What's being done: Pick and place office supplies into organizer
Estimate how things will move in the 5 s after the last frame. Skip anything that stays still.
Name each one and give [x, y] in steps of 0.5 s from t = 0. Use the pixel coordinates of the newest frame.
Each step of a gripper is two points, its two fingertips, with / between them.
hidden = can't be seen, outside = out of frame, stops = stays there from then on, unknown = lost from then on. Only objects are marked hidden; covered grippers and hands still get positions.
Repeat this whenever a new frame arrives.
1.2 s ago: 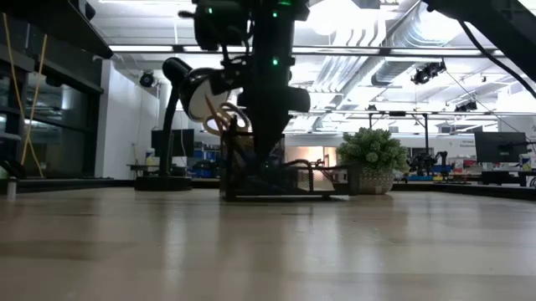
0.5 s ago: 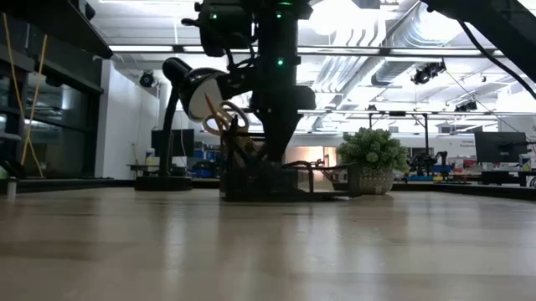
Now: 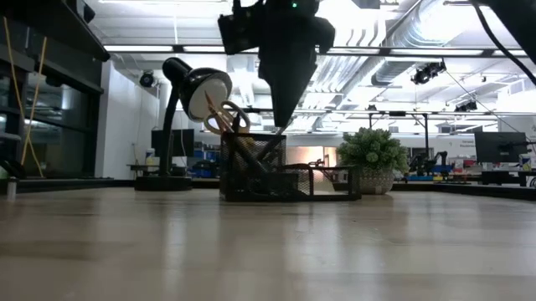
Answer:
robot's left gripper: [106, 57]/[101, 54] [108, 58]/[102, 56] [137, 56]/[135, 56] [151, 79]/[151, 80] [148, 87]/[149, 87] [150, 86]/[151, 85] [153, 84]/[153, 83] [173, 33]/[174, 31] [149, 31]/[148, 28] [127, 13]/[127, 12] outside
robot's right gripper: [286, 130]/[283, 130] [338, 120]/[338, 120] [369, 126]/[369, 126] [403, 136]/[403, 136] [411, 90]/[411, 90] [432, 83]/[432, 83] [426, 85]/[426, 85] stops

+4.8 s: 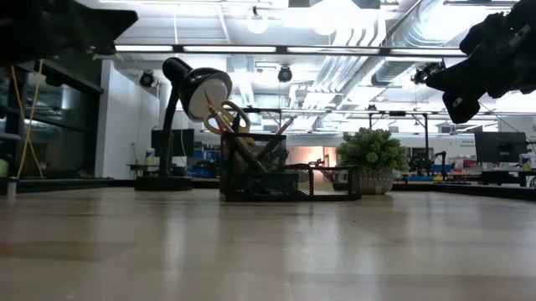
robot's left gripper: [134, 11]/[133, 11] [118, 19]/[118, 19] [132, 63]/[131, 63] stops

